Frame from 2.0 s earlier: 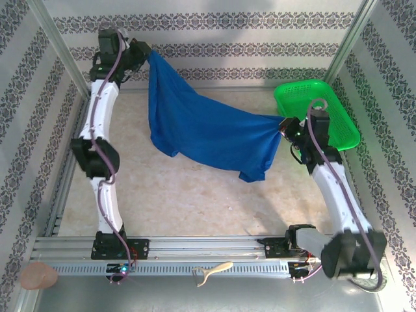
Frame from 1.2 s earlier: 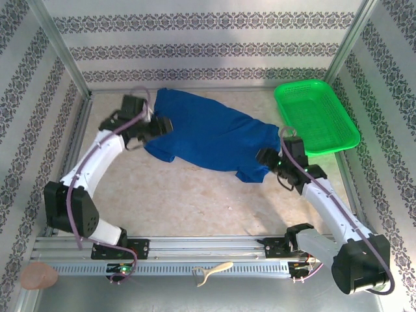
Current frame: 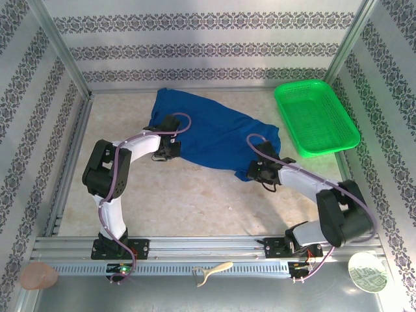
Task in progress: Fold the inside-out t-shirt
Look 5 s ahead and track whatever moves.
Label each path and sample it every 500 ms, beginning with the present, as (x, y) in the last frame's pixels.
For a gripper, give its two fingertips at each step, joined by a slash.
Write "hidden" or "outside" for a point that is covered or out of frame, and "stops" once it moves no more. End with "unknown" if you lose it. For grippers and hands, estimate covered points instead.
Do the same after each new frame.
blue t-shirt: (209, 134) (205, 123) (205, 142) (205, 160) (205, 164) (205, 164) (205, 164) (206, 167) (207, 171) (206, 168) (206, 165)
robot's left gripper: (172, 154)/(172, 154) (141, 93)/(141, 93) (147, 112)/(147, 112) (154, 145)/(163, 140) (147, 150)/(163, 141) (146, 153)/(162, 143) (144, 150)/(160, 140) (165, 157)/(180, 154) (180, 145)/(197, 146) (195, 149)/(195, 149) (171, 107)/(171, 107)
robot's right gripper: (253, 173)/(254, 174) (277, 111)/(277, 111) (281, 117)/(282, 117) (266, 143)/(275, 151) (243, 160)/(257, 162) (239, 167)/(252, 166) (254, 154)/(254, 154) (267, 175)/(267, 175) (268, 196)/(268, 196) (268, 192)/(268, 192) (270, 175)/(271, 175)

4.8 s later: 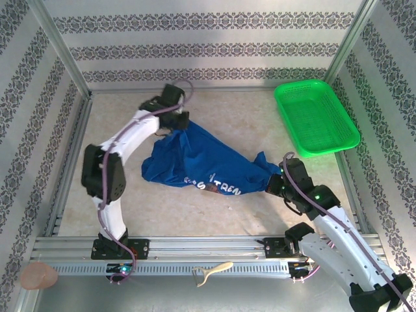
blue t-shirt: (205, 164) (208, 167) (209, 167) (209, 167) (209, 167) (212, 168) (214, 170) (213, 172) (212, 173) (212, 173) (217, 171)
robot's left gripper: (183, 124)/(183, 124) (158, 125)/(164, 124) (150, 155)/(164, 152) (165, 168)/(177, 162) (184, 155)/(192, 154) (181, 152)/(181, 152) (152, 136)/(152, 136) (151, 176)/(161, 172) (156, 192)/(165, 186) (164, 190)/(175, 186) (170, 172)/(171, 172)
robot's right gripper: (272, 182)/(272, 182) (270, 173)/(270, 173) (272, 177)/(273, 177) (272, 178)/(273, 178) (272, 178)/(273, 178) (277, 169)/(277, 170) (282, 164)/(283, 164) (286, 168)/(286, 168) (286, 174)/(286, 174) (286, 174)/(286, 174) (285, 170)/(286, 170)

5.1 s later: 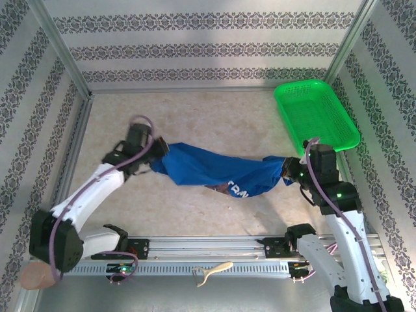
blue t-shirt: (218, 170) (217, 152) (219, 159) (221, 166) (222, 171) (222, 171) (222, 171) (222, 170) (217, 147) (205, 85) (213, 118)
robot's left gripper: (166, 148)/(166, 148) (146, 115)/(146, 115) (160, 134)/(160, 134) (171, 146)/(173, 145) (163, 146)/(171, 143) (165, 157)/(173, 155) (169, 158)/(175, 156) (172, 155)/(172, 155) (155, 96)/(155, 96) (94, 22)/(94, 22) (120, 34)/(120, 34)
robot's right gripper: (286, 163)/(287, 163) (299, 140)/(299, 140) (289, 153)/(290, 153) (283, 163)/(283, 163) (283, 162)/(283, 163) (283, 162)/(283, 162) (283, 162)/(283, 162) (283, 162)/(283, 162) (294, 126)/(294, 126) (338, 64)/(338, 64) (314, 57)/(314, 57)

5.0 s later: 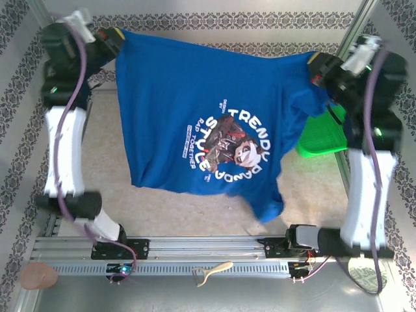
blue t-shirt: (213, 118) (223, 60) (228, 87) (223, 113) (208, 104) (210, 120) (213, 135) (212, 143) (212, 151) stops
robot's left gripper: (119, 33)/(119, 33) (110, 8)/(111, 8) (114, 38)/(114, 38) (116, 28)/(116, 28) (133, 30)/(133, 30) (131, 50)/(131, 50) (150, 162)/(150, 162) (143, 174)/(143, 174) (132, 191)/(140, 180) (139, 158)/(153, 144) (156, 165)/(170, 153)
robot's right gripper: (315, 57)/(316, 57) (328, 35)/(328, 35) (340, 53)/(340, 53) (326, 40)/(326, 40) (289, 12)/(289, 12) (276, 84)/(276, 85) (256, 184)/(257, 184) (257, 200)/(257, 200) (259, 198)/(269, 202) (262, 167)/(275, 172) (249, 181)/(258, 190)

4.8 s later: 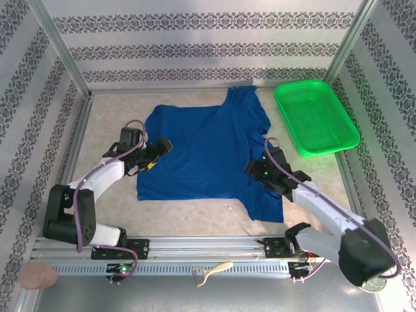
robot's left gripper: (156, 161)/(170, 148) (153, 173)/(168, 160) (154, 158)/(169, 145) (160, 160)/(173, 147) (163, 160)/(174, 146) (166, 162)/(176, 148) (168, 160)/(178, 146) (169, 160)/(179, 146) (170, 161)/(179, 147) (170, 157)/(180, 143) (161, 164)/(173, 150)
robot's right gripper: (249, 169)/(259, 175) (261, 188)/(268, 199) (277, 163)/(288, 176) (268, 171)/(279, 182) (274, 184)/(274, 184) (278, 175)/(288, 189) (272, 175)/(282, 186) (273, 180)/(273, 180) (281, 192)/(281, 193) (284, 191)/(286, 196) (263, 174)/(270, 185)

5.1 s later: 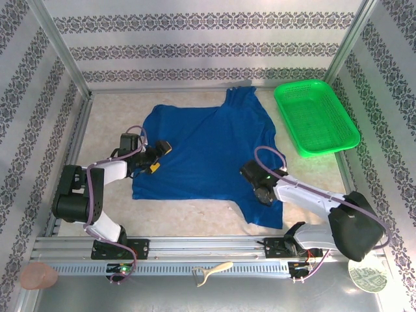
blue t-shirt: (211, 155) (203, 160) (202, 161) (202, 161) (202, 161) (202, 161) (202, 162) (202, 162) (203, 160) stops
robot's left gripper: (159, 164)/(170, 150) (142, 171)/(154, 155) (121, 112)/(138, 103) (128, 115)/(142, 114) (136, 109)/(149, 111) (140, 110)/(146, 111) (142, 102)/(142, 102) (132, 108)/(132, 108) (129, 109)/(138, 100) (130, 147)/(142, 132) (122, 177)/(136, 160)
robot's right gripper: (259, 182)/(266, 193) (249, 197)/(257, 208) (255, 145)/(262, 157) (229, 121)/(236, 129) (230, 119)/(236, 128) (236, 120)/(239, 130) (243, 126)/(246, 136) (244, 127)/(246, 137) (236, 118)/(241, 127) (233, 150)/(244, 158) (267, 202)/(280, 212)

